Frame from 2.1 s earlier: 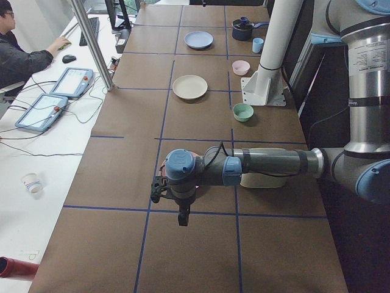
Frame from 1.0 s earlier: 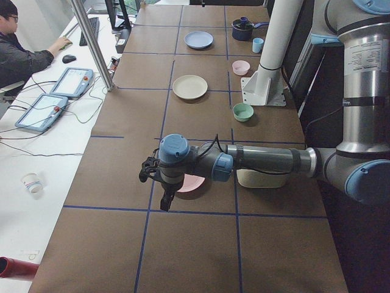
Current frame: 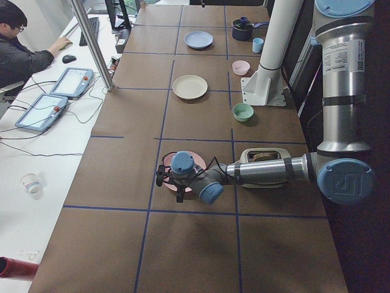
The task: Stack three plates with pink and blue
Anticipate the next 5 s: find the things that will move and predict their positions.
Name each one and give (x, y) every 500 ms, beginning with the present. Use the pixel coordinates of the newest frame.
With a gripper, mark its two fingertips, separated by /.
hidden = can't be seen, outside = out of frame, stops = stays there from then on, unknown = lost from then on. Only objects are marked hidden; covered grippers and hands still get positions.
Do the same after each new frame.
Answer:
pink plate: (183, 172) (183, 172) (182, 164) (178, 142) (178, 115) (180, 91) (185, 89) (189, 86) stops
robot's left gripper: (181, 198)/(183, 180) (187, 199)/(188, 184) (187, 193)/(187, 188) (183, 172)/(183, 171) (177, 128)/(177, 127) (183, 103)/(183, 103) (191, 96)/(191, 96) (193, 99)/(192, 93) (182, 114)/(183, 100) (164, 150)/(171, 135) (172, 198)/(179, 178)

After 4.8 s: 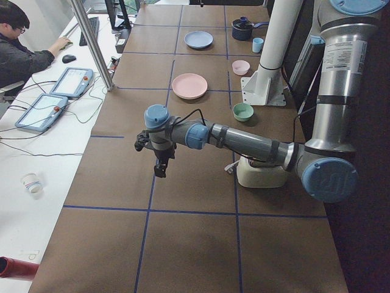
blue plate: (199, 40) (199, 40) (199, 40) (199, 40) (199, 40) (194, 43) (188, 47) (185, 55) (187, 70) (188, 79) (189, 82)
robot's left gripper: (164, 177)/(172, 160) (186, 209)/(191, 187) (191, 211)/(194, 188) stops
robot's right gripper: (202, 10)/(200, 5) (200, 14)/(200, 10) (199, 29)/(199, 26) (200, 36)/(200, 32) (200, 37)/(200, 35) (200, 37)/(200, 36) (194, 38)/(194, 38) (188, 50)/(188, 50) (191, 66)/(192, 66) (195, 72)/(195, 71) (195, 74)/(197, 71)

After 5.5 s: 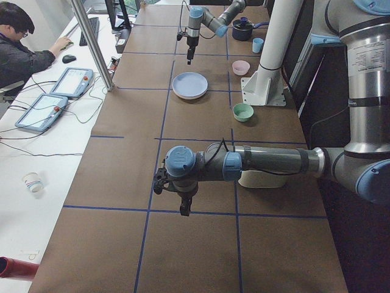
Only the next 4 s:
robot's left gripper: (188, 211)/(192, 188) (187, 213)/(191, 191) (186, 217)/(190, 195) stops
robot's right gripper: (190, 67)/(193, 62) (183, 43)/(183, 37) (193, 15)/(191, 10) (203, 9)/(202, 4) stops

